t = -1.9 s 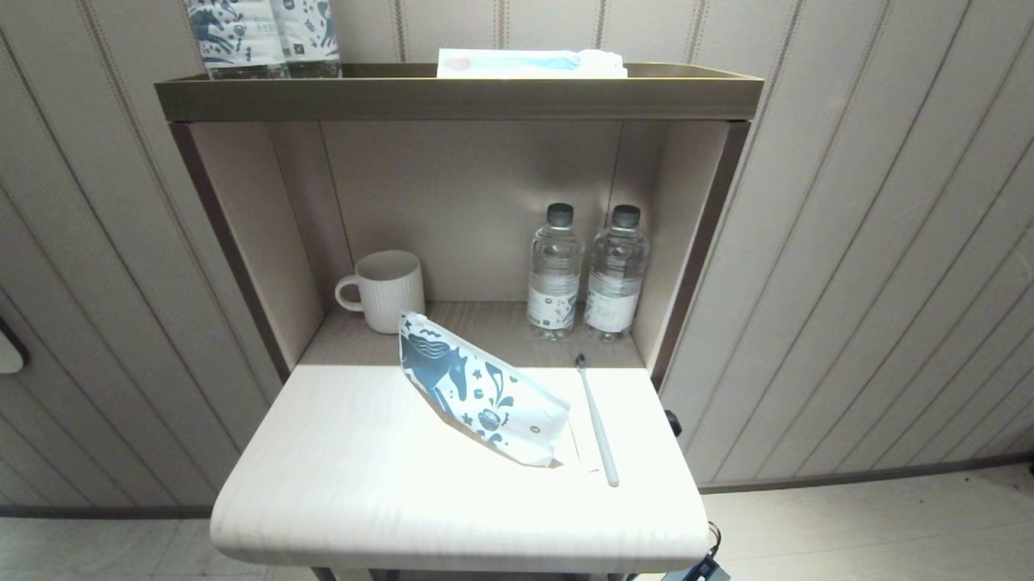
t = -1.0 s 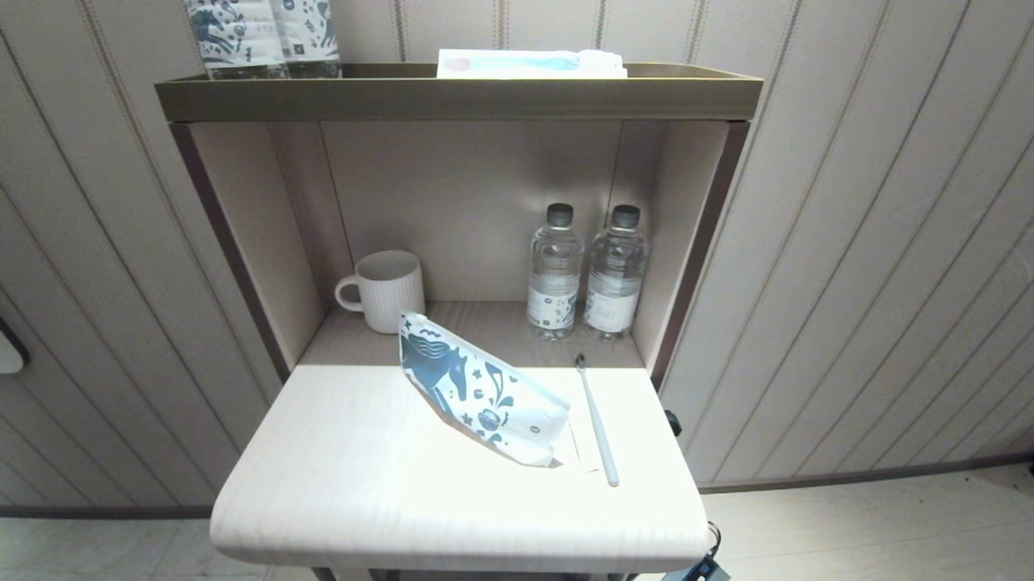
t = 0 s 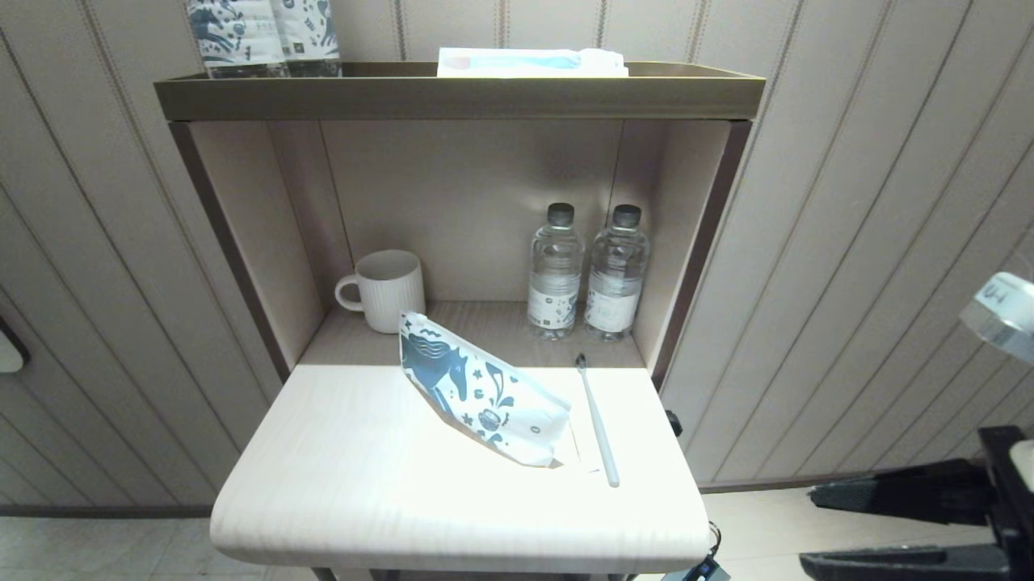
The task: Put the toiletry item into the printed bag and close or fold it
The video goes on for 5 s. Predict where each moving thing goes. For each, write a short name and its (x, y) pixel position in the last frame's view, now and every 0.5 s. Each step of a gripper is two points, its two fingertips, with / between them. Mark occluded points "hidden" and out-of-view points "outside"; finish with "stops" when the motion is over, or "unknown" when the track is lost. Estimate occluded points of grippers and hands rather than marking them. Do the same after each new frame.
white zip bag with blue print: (483, 397) (483, 397) (483, 397) (483, 395) (483, 394) (498, 382) (530, 358) (562, 334) (575, 372) (584, 425) (584, 470)
robot's left gripper: outside outside outside outside outside outside outside outside outside outside (235, 368)/(233, 370)
robot's right gripper: (795, 570)/(807, 501) (649, 512)/(697, 434) (532, 470)/(595, 405) (501, 457)/(566, 400) (510, 440)/(544, 409) (527, 419)/(529, 417) (567, 374)/(570, 372) (610, 376)/(612, 374) (694, 486)/(696, 482) outside (697, 549)/(697, 540)

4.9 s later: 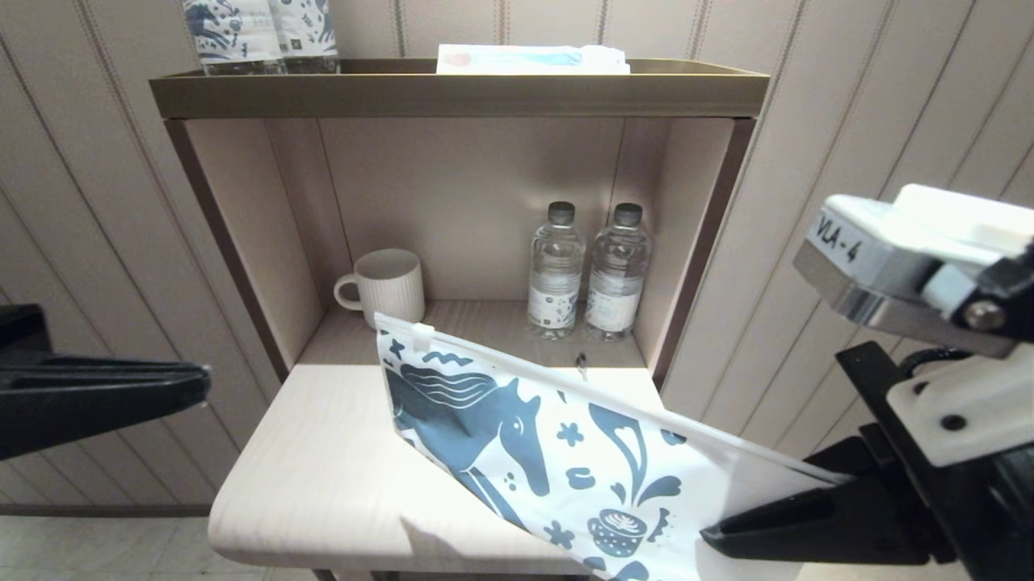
white zip bag with blue print: (591, 471) (540, 465) (508, 458) (506, 449) (506, 459) (507, 471) (468, 481) (415, 479) (394, 488) (393, 502) (398, 507)
robot's left gripper: (204, 381)/(202, 383) (325, 378)/(325, 380) (285, 349)/(285, 352) (266, 397)/(265, 400) (290, 394)/(266, 468) (302, 361)/(276, 462) (306, 359)/(276, 472) (312, 377)/(275, 513) (316, 384)/(278, 526) (321, 384)/(283, 521) (326, 389)/(287, 523)
robot's right gripper: (704, 553)/(704, 545) (633, 513)/(633, 505) (620, 517)/(620, 510) (615, 507)/(615, 500) (600, 518)/(600, 510) (628, 538)/(628, 530) (591, 565)/(590, 556) (510, 541)/(510, 533) (492, 550)/(492, 543) outside outside

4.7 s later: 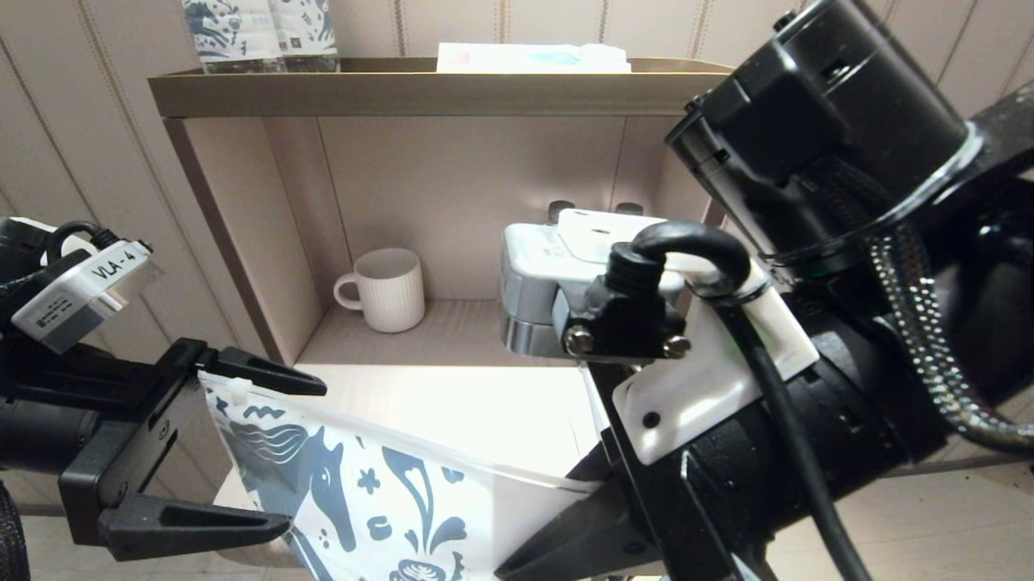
white zip bag with blue print: (396, 508) (399, 506) (402, 503) (402, 503) (403, 500) (408, 492) (416, 486) (409, 484) (406, 480) (439, 479) (447, 485)
robot's left gripper: (325, 388)/(285, 525) (322, 405)/(296, 494) (311, 443)/(310, 446) (311, 442)/(310, 445) (309, 442)/(308, 445) (312, 440)/(311, 443) (312, 443)/(311, 446) (325, 458)/(324, 461) (331, 456)/(330, 459) stops
robot's right gripper: outside outside outside outside/(492, 579) (493, 579)/(493, 570) (499, 565)/(499, 556) outside/(491, 493) outside/(460, 421) outside/(448, 414) (442, 563)/(496, 375) (350, 512)/(433, 342)

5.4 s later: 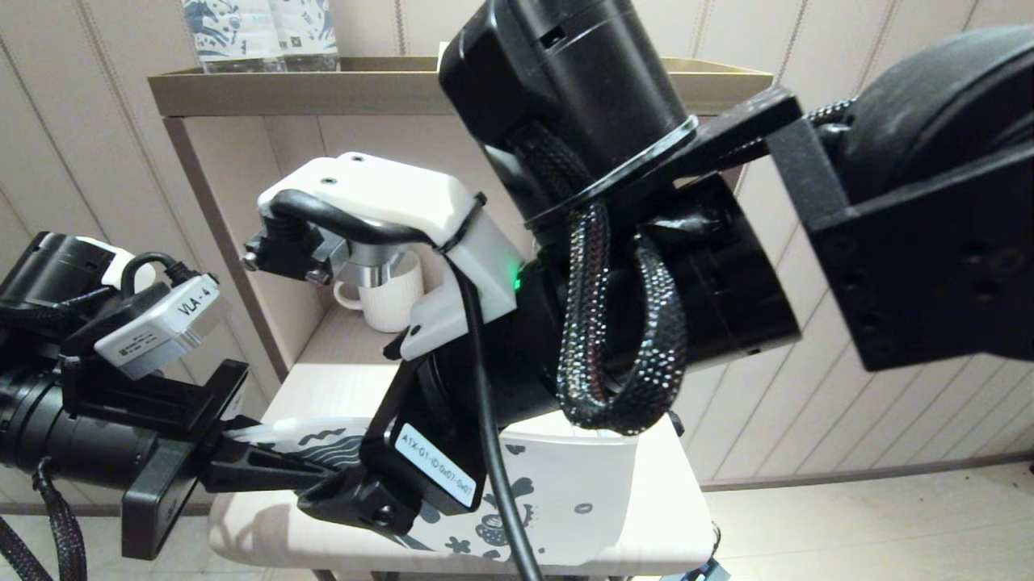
white zip bag with blue print: (452, 489) (463, 509) (463, 506) (463, 503) (462, 499) (460, 489) (462, 495) (473, 516) stops
robot's left gripper: (339, 470)/(339, 474) (351, 491)/(350, 494) (351, 491)/(350, 494) (351, 490)/(350, 494) (350, 491)/(349, 495) (349, 492)/(349, 495) (345, 500)/(344, 504) (349, 522)/(348, 526) stops
robot's right gripper: (286, 521)/(380, 358) (263, 529)/(359, 368) (246, 532)/(345, 372) (242, 524)/(340, 374) (278, 449)/(297, 421) (279, 440)/(283, 435) (279, 438)/(283, 433) (279, 432)/(283, 427) (270, 437)/(275, 431) stops

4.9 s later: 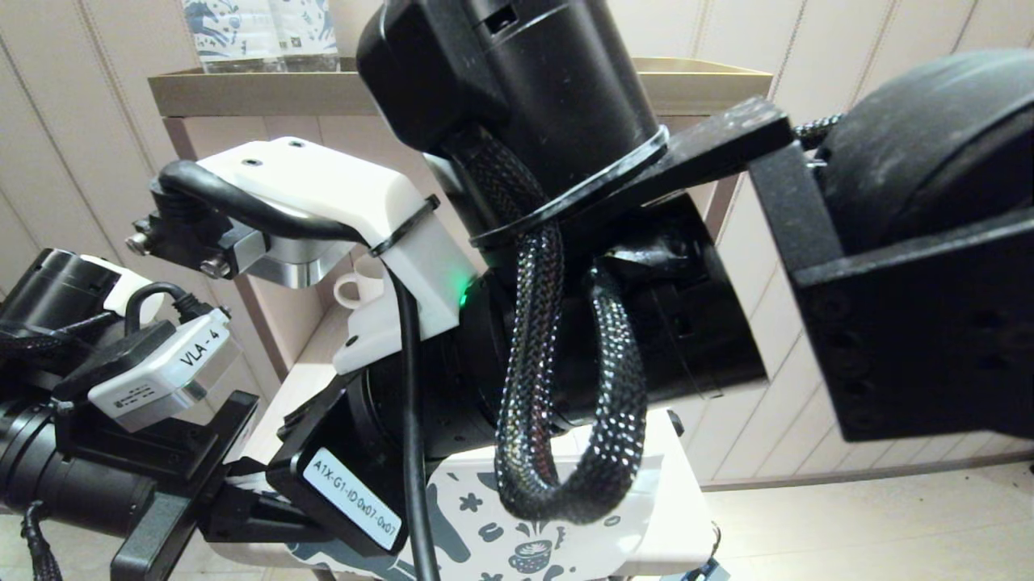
robot's right gripper: (269, 446)/(273, 440) (241, 488)/(299, 412) (205, 536)/(313, 393) (205, 563)/(323, 401) (238, 544)/(318, 427) (277, 485)/(284, 475) (294, 488)/(301, 478) (398, 475)/(403, 466) (542, 462)/(545, 452) (617, 464)/(619, 454) (631, 465)/(633, 455)

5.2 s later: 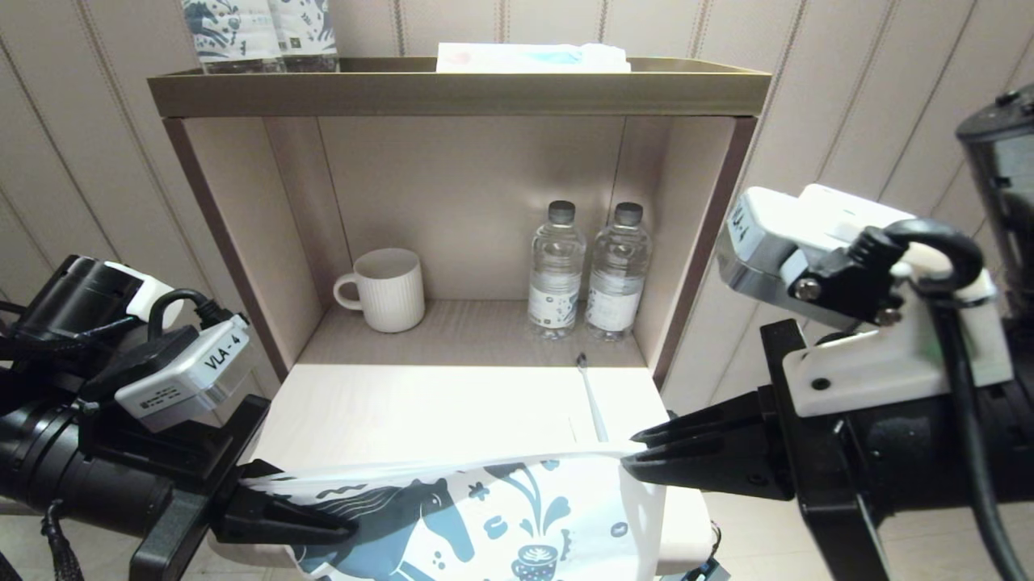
robot's right gripper: (628, 469)/(630, 460) (619, 471)/(621, 462) (593, 477)/(606, 426) (589, 556)/(614, 438) outside/(611, 470) outside/(600, 463) outside/(596, 484) outside/(590, 483) outside/(571, 460) outside/(572, 457) (551, 558)/(566, 485)

